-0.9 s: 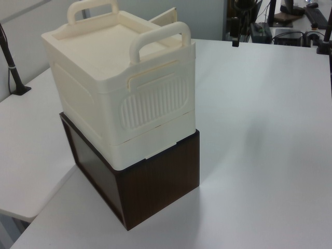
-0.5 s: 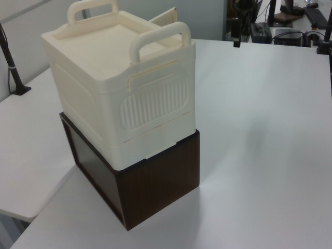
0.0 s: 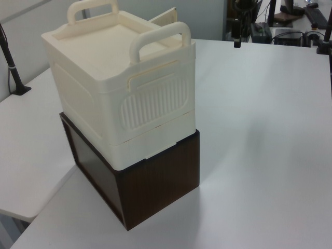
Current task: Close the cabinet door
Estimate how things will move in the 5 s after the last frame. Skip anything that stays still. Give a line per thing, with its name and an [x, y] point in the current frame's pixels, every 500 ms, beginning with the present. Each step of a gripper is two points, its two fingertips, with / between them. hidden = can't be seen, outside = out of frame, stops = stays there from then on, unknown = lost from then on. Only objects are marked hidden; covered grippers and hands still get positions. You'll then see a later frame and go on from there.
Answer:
cream plastic cabinet door: [151, 41] [151, 41] [151, 41] [151, 41] [151, 41] [151, 41] [151, 41] [158, 43] [168, 47] [172, 49] hidden
gripper: [244, 37]/[238, 46] [241, 44]/[241, 44] [233, 39]/[233, 39] [206, 15]/[206, 15] outside outside [162, 2]/[162, 2] [167, 10]/[167, 10] [173, 16]/[173, 16] [181, 28]/[181, 28] [185, 36]/[185, 36]

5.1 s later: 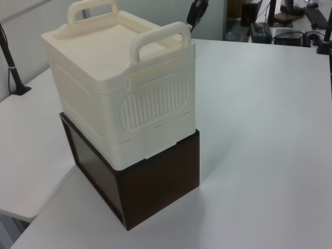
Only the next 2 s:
gripper: [185, 36]/[185, 36] [192, 37]/[192, 37] [217, 42]/[217, 42] [230, 41]/[228, 43] [241, 35]/[234, 46]

